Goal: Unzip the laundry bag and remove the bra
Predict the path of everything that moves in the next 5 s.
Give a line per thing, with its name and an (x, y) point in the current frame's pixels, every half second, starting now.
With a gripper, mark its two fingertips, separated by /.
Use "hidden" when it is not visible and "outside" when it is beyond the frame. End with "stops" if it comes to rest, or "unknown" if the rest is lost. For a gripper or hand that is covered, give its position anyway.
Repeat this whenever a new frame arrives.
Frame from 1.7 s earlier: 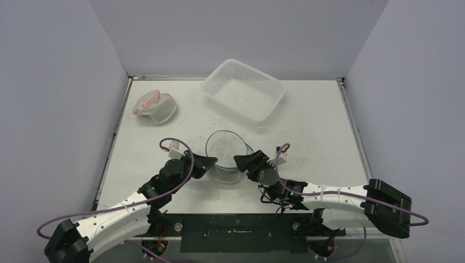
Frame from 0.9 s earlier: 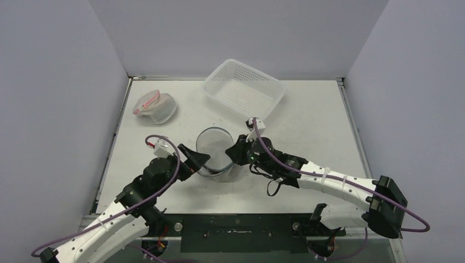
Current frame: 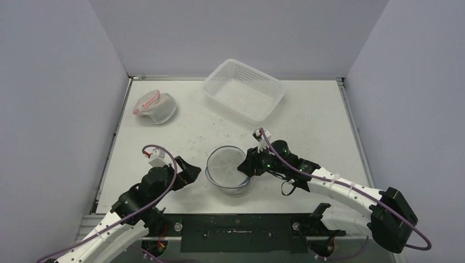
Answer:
white mesh laundry bag with grey zipper: (229, 174) (231, 171) (233, 168) (233, 174) (235, 174) (234, 173) (236, 169) (237, 168) (238, 168) (237, 169) (244, 170)
robot's left gripper: (183, 176)/(200, 168) (192, 172)/(207, 166) (197, 170)/(210, 164) (201, 169)/(211, 164) (203, 170)/(212, 167) (212, 173)/(213, 173) (216, 172)/(217, 172) (218, 172)/(218, 172) stops
robot's right gripper: (238, 168)/(244, 164) (230, 168)/(244, 159) (227, 177)/(235, 172) (230, 186)/(235, 183) (230, 186)/(235, 183) (228, 187)/(237, 181) (210, 172)/(229, 166) (214, 170)/(230, 166) (223, 166)/(226, 166) (233, 164)/(236, 163) (268, 162)/(270, 162)

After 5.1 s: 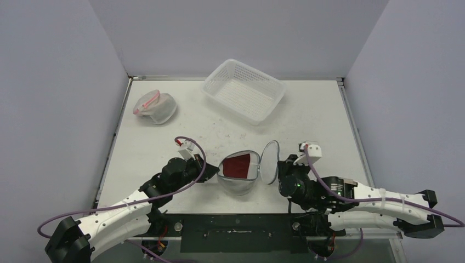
dark red bra: (236, 167) (234, 168) (234, 169) (231, 172) (230, 172) (230, 172) (230, 176) (230, 175) (230, 174) (233, 174) (235, 175)
robot's left gripper: (218, 168)/(219, 168) (215, 170)/(216, 170) (206, 170)/(219, 168) (211, 176)/(219, 175) (215, 174)/(216, 174) (215, 176)/(216, 176) (210, 178)/(211, 178) (212, 177)/(213, 177) (214, 178)/(215, 177) stops
robot's right gripper: (279, 162)/(281, 162) (276, 158)/(294, 160) (231, 171)/(239, 168) (227, 183)/(232, 181) (224, 181)/(241, 175) (221, 179)/(237, 172) (229, 188)/(245, 181) (224, 185)/(242, 178) (218, 180)/(236, 174) (230, 173)/(233, 172) (242, 173)/(244, 172)

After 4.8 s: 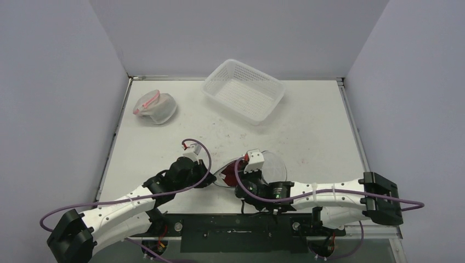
robot's left gripper: (214, 178)/(215, 178) (218, 178)/(219, 178) (215, 179)/(226, 179) (223, 186)/(226, 186) (219, 186)/(219, 186) (219, 186)/(219, 186) (220, 185)/(221, 185) (219, 185)/(220, 185) (219, 185)/(220, 185) (219, 184)/(220, 185) (220, 178)/(221, 178)
robot's right gripper: (239, 172)/(242, 171) (230, 178)/(246, 173) (231, 189)/(248, 182) (229, 189)/(247, 183) (225, 184)/(244, 177) (224, 182)/(240, 176) (234, 179)/(239, 178) (228, 181)/(245, 175) (221, 182)/(238, 176) (232, 178)/(235, 177) (238, 177)/(241, 175)

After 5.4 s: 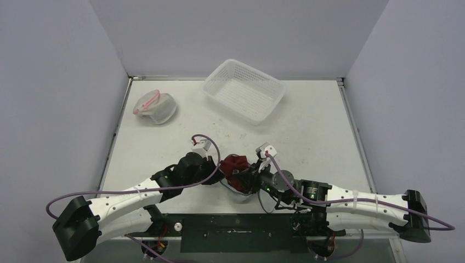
white mesh laundry bag with grey zipper: (249, 182) (251, 183) (253, 184) (247, 179) (244, 177) (243, 177) stops
dark red bra: (235, 173) (238, 164) (245, 155) (256, 110) (261, 79) (258, 74) (255, 90) (254, 96) (253, 98) stops
robot's left gripper: (223, 175)/(224, 175) (223, 171)/(224, 171) (220, 169)/(221, 169) (214, 168)/(215, 168) (209, 169)/(210, 169) (208, 170)/(209, 170) (207, 171)/(208, 171) (207, 171)/(208, 171) (207, 171)/(208, 171) (207, 173)/(208, 172) (208, 176)/(209, 176)
robot's right gripper: (235, 175)/(237, 173) (233, 164)/(236, 162) (243, 152)/(245, 150) (251, 105)/(255, 105) (250, 75)/(254, 75) (248, 69)/(252, 69) (248, 92)/(251, 92) (243, 98)/(253, 96) (231, 87)/(250, 84) (223, 115)/(245, 109) (228, 181)/(243, 171)

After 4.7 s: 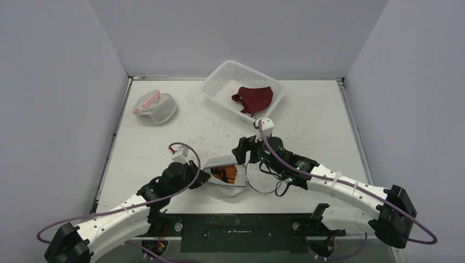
robot's left gripper: (208, 175)/(209, 175) (208, 177)/(209, 176) (205, 181)/(206, 181) (203, 183)/(204, 183) (205, 181)/(206, 181) (207, 181)/(207, 181) (210, 180)/(211, 180) (211, 180)/(211, 180) (210, 176)/(211, 175) (214, 163)/(215, 162) (213, 167)/(214, 167)
robot's right gripper: (233, 150)/(250, 144) (218, 182)/(232, 173) (223, 186)/(235, 181) (225, 185)/(241, 178) (219, 177)/(232, 173) (221, 178)/(238, 175) (221, 180)/(237, 179) (228, 179)/(231, 178) (228, 183)/(230, 182) (227, 188)/(229, 186) (230, 181)/(233, 179)

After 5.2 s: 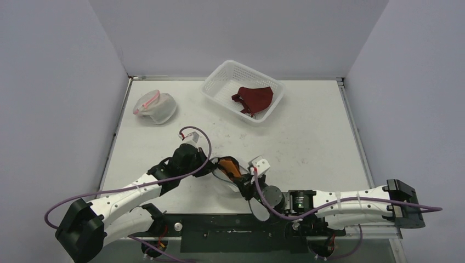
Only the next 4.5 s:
white mesh laundry bag with grey zipper: (240, 186) (241, 185) (235, 197) (229, 207) stops
orange bra with black straps: (230, 171) (235, 164) (232, 160) (231, 155) (238, 140) (250, 112) (239, 96) (229, 84) (227, 92) (227, 95)
robot's left gripper: (214, 166)/(215, 166) (215, 168)/(216, 167) (215, 167)/(216, 167) (213, 169)/(215, 168) (199, 171)/(214, 165) (194, 169)/(210, 166) (189, 175)/(204, 167) stops
robot's right gripper: (234, 178)/(237, 176) (243, 169)/(245, 168) (236, 163)/(238, 162) (240, 161)/(243, 160) (252, 144)/(254, 144) (264, 113)/(267, 113) (246, 81)/(249, 82) (236, 85)/(238, 86) (229, 95)/(231, 96) (223, 99)/(233, 101)

